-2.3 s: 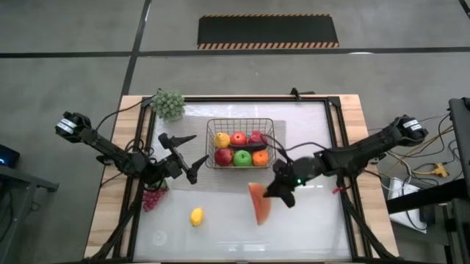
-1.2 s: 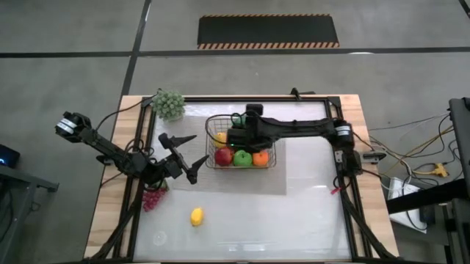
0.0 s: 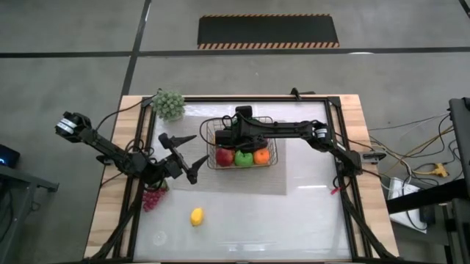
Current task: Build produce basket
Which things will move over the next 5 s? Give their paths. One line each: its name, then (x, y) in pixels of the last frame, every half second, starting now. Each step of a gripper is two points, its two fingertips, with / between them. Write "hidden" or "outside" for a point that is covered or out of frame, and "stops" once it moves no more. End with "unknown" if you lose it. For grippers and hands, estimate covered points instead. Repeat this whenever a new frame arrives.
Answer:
yellow lemon: (197, 216) (197, 216) (197, 216) (197, 216) (197, 216) (197, 216) (197, 216) (197, 216) (199, 213) (205, 204) (211, 196)
robot's left gripper: (197, 136)/(208, 155) (197, 136)/(208, 155) (197, 137)/(208, 155) (197, 137)/(208, 155) (202, 141)/(213, 159) (211, 161)/(217, 182) (193, 208)/(203, 219) (182, 208)/(195, 220) (191, 210)/(203, 222) (195, 212)/(203, 219) (200, 210)/(203, 213)
robot's right gripper: (247, 126)/(246, 120) (247, 126)/(246, 119) (245, 126)/(245, 118) (246, 128)/(247, 119) (246, 164)/(247, 158) (243, 181)/(243, 175) (255, 175)/(256, 170) stops

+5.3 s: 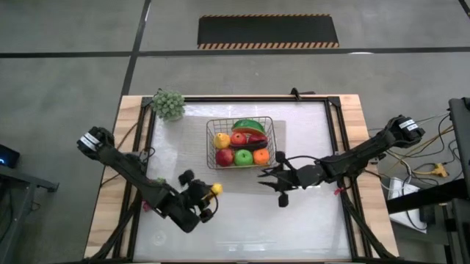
yellow lemon: (214, 191) (234, 186) (240, 184) (241, 183) (242, 182) (238, 164) (228, 143) stops
robot's left gripper: (213, 189)/(216, 193) (236, 188)/(236, 195) (239, 181)/(239, 188) (240, 180)/(239, 187) (239, 178)/(239, 189) (226, 165)/(227, 180) (206, 152)/(208, 167) (203, 151)/(206, 166) (203, 151)/(206, 166) (204, 151)/(207, 166) (201, 161)/(205, 173)
robot's right gripper: (258, 181)/(257, 177) (258, 187)/(257, 175) (246, 189)/(246, 171) (245, 187)/(244, 178) (244, 184)/(244, 180) (242, 168)/(242, 164) (232, 147)/(233, 144) (230, 143)/(231, 140) (229, 144)/(232, 136) (233, 147)/(236, 138) (244, 163)/(245, 153)

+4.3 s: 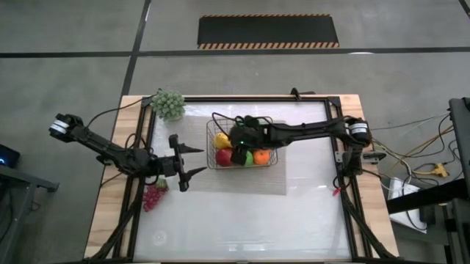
bunch of red grapes: (154, 195) (154, 195) (154, 195) (153, 194) (156, 193) (161, 191) (201, 183) (225, 161) (227, 158) stops
robot's left gripper: (203, 151)/(206, 166) (204, 147)/(208, 161) (177, 172)/(184, 180) (157, 180)/(165, 189) (157, 184)/(161, 189) (171, 184)/(171, 184) (205, 180)/(205, 181) (231, 160)/(231, 160) (231, 152)/(231, 153) (234, 145)/(236, 151) (229, 144)/(232, 153)
robot's right gripper: (231, 144)/(234, 135) (241, 159)/(242, 149) (246, 164)/(247, 154) (247, 164)/(248, 154) (247, 164)/(248, 153) (247, 164)/(248, 154) (249, 166)/(250, 156) (253, 172)/(254, 162) stops

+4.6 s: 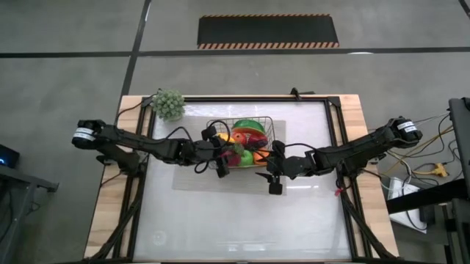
robot's left gripper: (234, 144)/(237, 152) (223, 144)/(226, 153) (223, 162)/(222, 173) (202, 153)/(201, 164) (186, 147)/(186, 157) (184, 149)/(184, 159) (189, 152)/(189, 162) (191, 155)/(191, 165) (193, 156)/(193, 166) stops
robot's right gripper: (255, 173)/(256, 163) (256, 173)/(257, 163) (255, 174)/(256, 164) (260, 156)/(261, 146) (282, 150)/(283, 139) (298, 145)/(301, 134) (298, 144)/(299, 134) (296, 151)/(297, 141) (294, 154)/(295, 145) stops

